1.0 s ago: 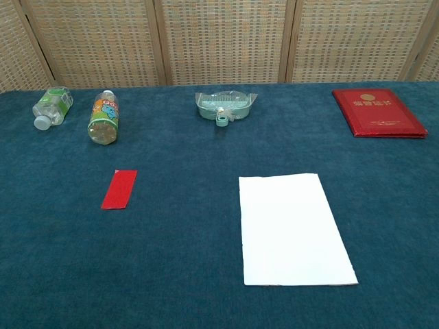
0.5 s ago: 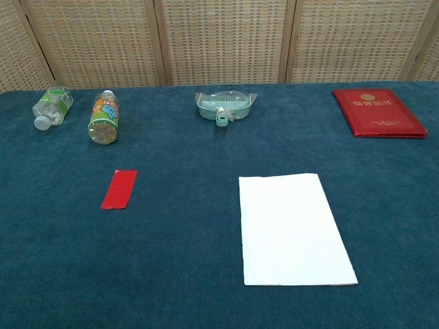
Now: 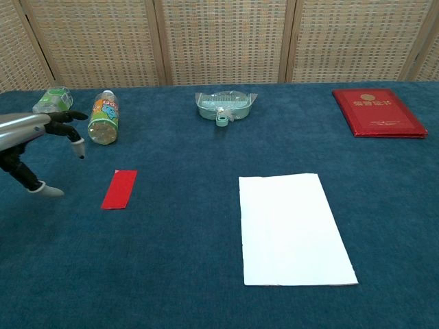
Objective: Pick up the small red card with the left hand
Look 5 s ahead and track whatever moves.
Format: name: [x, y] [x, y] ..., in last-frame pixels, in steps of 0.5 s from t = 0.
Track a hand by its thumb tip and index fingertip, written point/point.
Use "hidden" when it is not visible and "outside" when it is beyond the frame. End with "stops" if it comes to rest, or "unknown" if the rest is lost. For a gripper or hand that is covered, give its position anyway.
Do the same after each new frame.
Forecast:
left robot hand: [63, 194]/[82, 158] [91, 208]/[104, 178] [104, 211]/[117, 182] [112, 210]/[123, 182] [114, 193]/[125, 165] [111, 182]/[122, 154] [115, 202]/[124, 178] [119, 209]/[126, 187] [120, 208]/[125, 189] [120, 200]/[123, 189] [120, 195]/[119, 192]

